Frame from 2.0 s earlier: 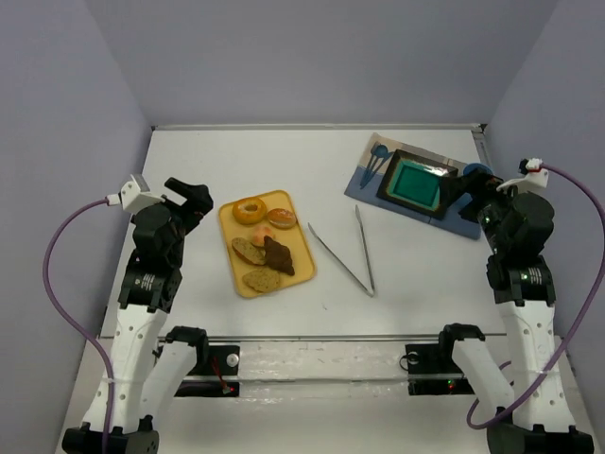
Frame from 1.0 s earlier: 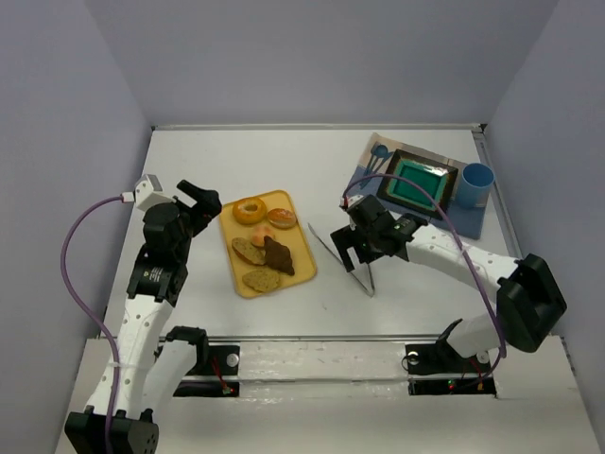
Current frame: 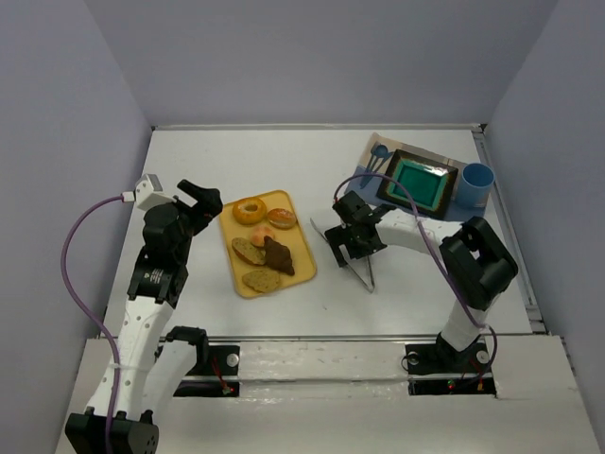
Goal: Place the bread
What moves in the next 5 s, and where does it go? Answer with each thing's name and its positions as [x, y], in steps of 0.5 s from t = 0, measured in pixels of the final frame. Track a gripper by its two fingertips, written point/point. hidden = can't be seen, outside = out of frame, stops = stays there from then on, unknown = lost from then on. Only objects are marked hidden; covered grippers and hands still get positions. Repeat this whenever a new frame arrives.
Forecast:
metal tongs: [352, 249] [356, 245] [333, 256] [319, 257] [316, 256] [328, 228] [395, 188] [409, 179] [378, 184] [334, 240] [312, 277]
dark brown croissant: [278, 256] [278, 256] [278, 256] [279, 256] [280, 253] [295, 210] [386, 172] [407, 169] hidden [407, 171] [407, 171]
robot's right gripper: [343, 263]/[370, 251] [354, 254]/[363, 251] [333, 265]/[339, 259] [317, 268]/[328, 257] [314, 269]/[326, 257] [323, 245]/[330, 239] [404, 187]/[415, 188] [402, 187]/[421, 190] [391, 179]/[408, 178] [315, 264]/[325, 257] [310, 289]/[321, 284]

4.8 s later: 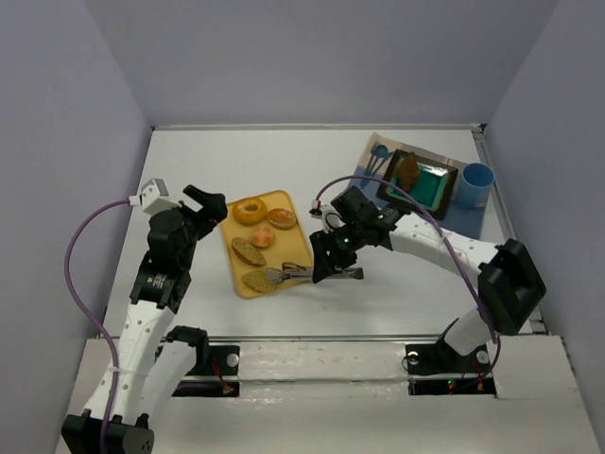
metal tongs: [314, 272] [310, 283] [324, 247] [409, 215] [441, 203] [437, 204] [395, 213] [325, 236] [298, 253] [301, 244] [370, 203]
seeded bread slice: [262, 280] [260, 282] [276, 242] [390, 199] [434, 184] [429, 189] [426, 193] hidden [427, 194] [427, 194] hidden
bread slice with brown crust: [249, 252] [249, 252] [253, 237] [258, 236] [260, 236] [260, 236] [260, 236] [260, 236] [260, 234] [261, 221] [351, 162]
small round bun: [262, 236] [262, 236] [266, 228] stops
robot's right gripper: [313, 281]/[324, 276] [311, 289]/[316, 287] [325, 250]/[330, 248] [429, 198]/[436, 200] [438, 215]/[445, 218] [431, 211]/[447, 218] [394, 211]/[408, 211] [307, 256]/[316, 253] [298, 260]/[306, 257] [298, 252]/[301, 251] [349, 203]/[354, 203]

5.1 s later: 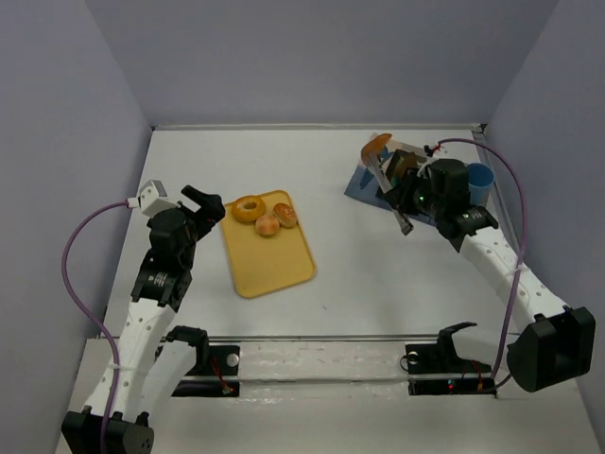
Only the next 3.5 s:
metal tongs: [389, 192] [403, 209] [418, 209] [420, 211] [439, 209] [424, 207] [368, 231] [359, 258]
bread slice with brown crust: [376, 147] [392, 175] [407, 176] [414, 187] [413, 190] [413, 191] hidden [413, 191]
robot's right gripper: [383, 196]/[388, 197] [398, 211]/[403, 213] [412, 212]/[416, 214] [414, 213]/[426, 219] [432, 210]/[447, 218] [415, 206]/[426, 209] [362, 237]/[375, 235] [362, 246]/[392, 243]

